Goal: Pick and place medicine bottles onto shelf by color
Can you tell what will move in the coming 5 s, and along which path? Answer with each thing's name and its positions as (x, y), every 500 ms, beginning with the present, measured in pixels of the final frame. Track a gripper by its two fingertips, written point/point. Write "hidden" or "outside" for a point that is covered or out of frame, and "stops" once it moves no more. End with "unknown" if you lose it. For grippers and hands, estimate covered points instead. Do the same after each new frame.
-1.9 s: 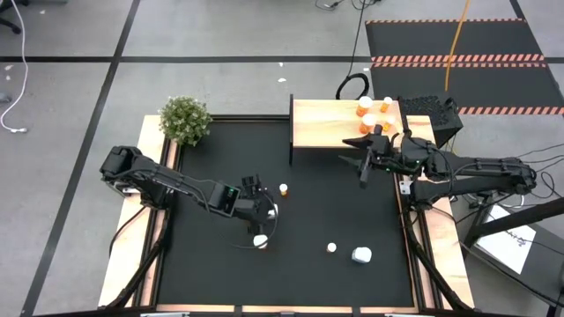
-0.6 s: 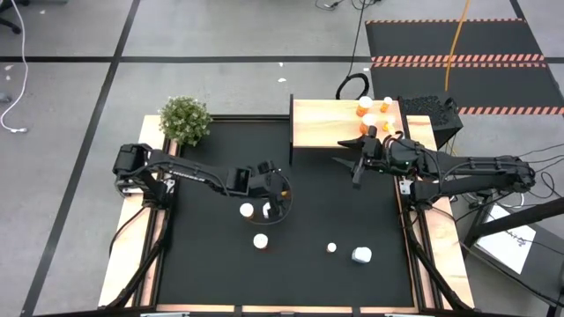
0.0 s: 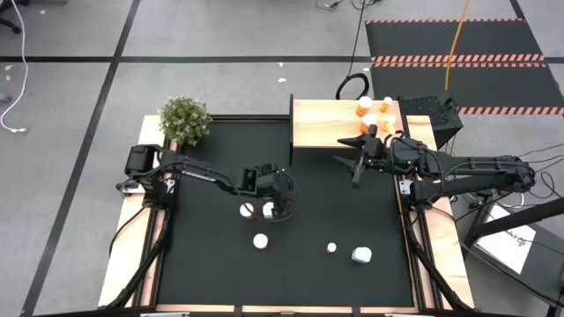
left gripper: (287, 182)/(290, 203) (285, 180)/(289, 201) (285, 181)/(288, 201) (285, 183)/(288, 200) (285, 186)/(287, 197) (285, 188)/(286, 195) (286, 188)/(287, 195) (294, 183)/(295, 190) (301, 177)/(302, 184) (309, 171)/(310, 178) (313, 169)/(313, 176)
right gripper: (337, 140)/(332, 157) (337, 140)/(332, 157) (337, 141)/(331, 157) (337, 141)/(331, 157) (337, 141)/(331, 157) (337, 141)/(331, 157) (337, 141)/(331, 157) (337, 143)/(332, 159) (335, 152)/(335, 170) (323, 162)/(324, 181) (314, 165)/(313, 182)

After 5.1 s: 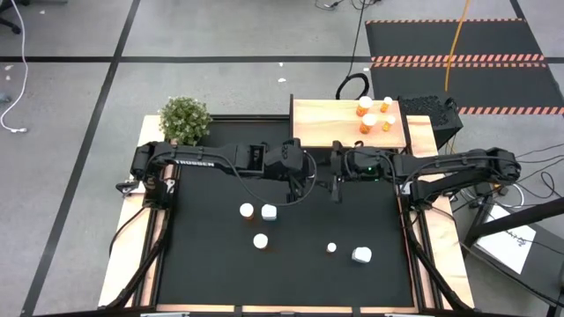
left gripper: (314, 169)/(314, 176) (315, 169)/(315, 177) (315, 165)/(315, 184) (304, 167)/(306, 188) (309, 167)/(315, 186) (319, 165)/(325, 184) (323, 166)/(327, 180) (323, 168)/(325, 175) stops

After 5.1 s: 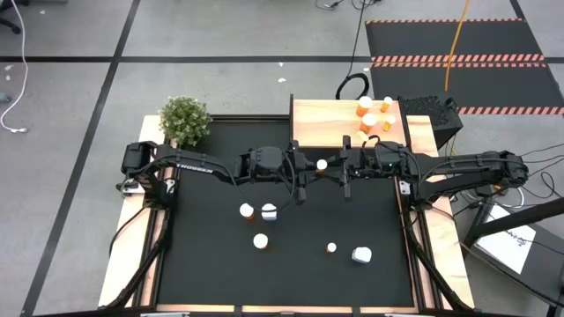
small yellow bottle with white cap: (321, 166) (320, 168) (320, 170) (320, 172) (319, 175) stops
left gripper: (323, 168)/(324, 174) (323, 169)/(324, 177) (323, 171)/(324, 179) (323, 172)/(323, 181) (322, 175)/(322, 184) stops
right gripper: (319, 163)/(318, 173) (323, 161)/(323, 175) (328, 160)/(328, 178) (329, 159)/(328, 180) (317, 161)/(315, 183) stops

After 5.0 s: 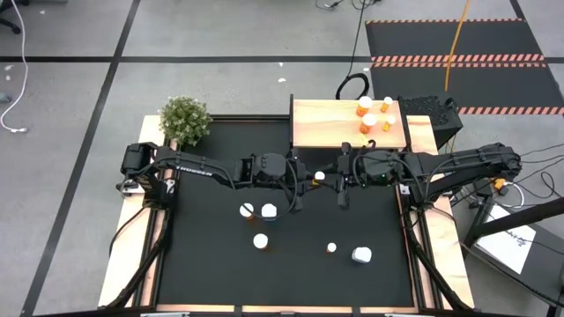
small yellow bottle with white cap: (318, 179) (318, 180) (318, 164) (326, 124) (336, 83) (336, 83) (334, 94) (336, 100) (338, 103) stops
left gripper: (321, 177)/(321, 188) (318, 173)/(317, 190) (293, 165)/(293, 182) (285, 160)/(287, 175) (288, 160)/(290, 175) (290, 163)/(291, 178) stops
right gripper: (316, 173)/(315, 181) (316, 174)/(315, 183) (316, 157)/(315, 166) (325, 115)/(322, 124) (336, 74)/(331, 82) (336, 74)/(330, 81) (335, 87)/(329, 94) (337, 93)/(331, 99) (339, 96)/(334, 102) stops

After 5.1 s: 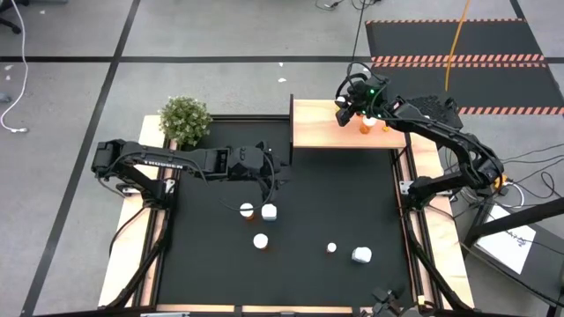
right gripper: (342, 97)/(335, 103) (343, 96)/(334, 104) (347, 96)/(342, 108) (351, 96)/(349, 111) (354, 97)/(351, 113) (357, 97)/(353, 115) (358, 98)/(354, 116) (358, 97)/(353, 116) (357, 97)/(353, 115) (357, 97)/(352, 115) (360, 105)/(356, 123)

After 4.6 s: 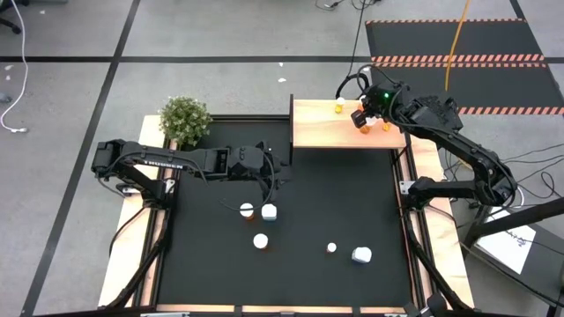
left gripper: (290, 166)/(292, 180) (290, 166)/(292, 180) (281, 196)/(280, 210) (272, 225)/(269, 239) (268, 234)/(265, 252) (269, 232)/(266, 253) (273, 234)/(270, 253) stops
right gripper: (357, 97)/(352, 115) (360, 107)/(357, 125) (353, 156)/(348, 169) (345, 206)/(339, 212) (340, 229)/(336, 242) (338, 234)/(336, 251) (333, 235)/(332, 254) (328, 235)/(327, 257) (328, 236)/(326, 257) (327, 241)/(326, 256) (327, 244)/(327, 254)

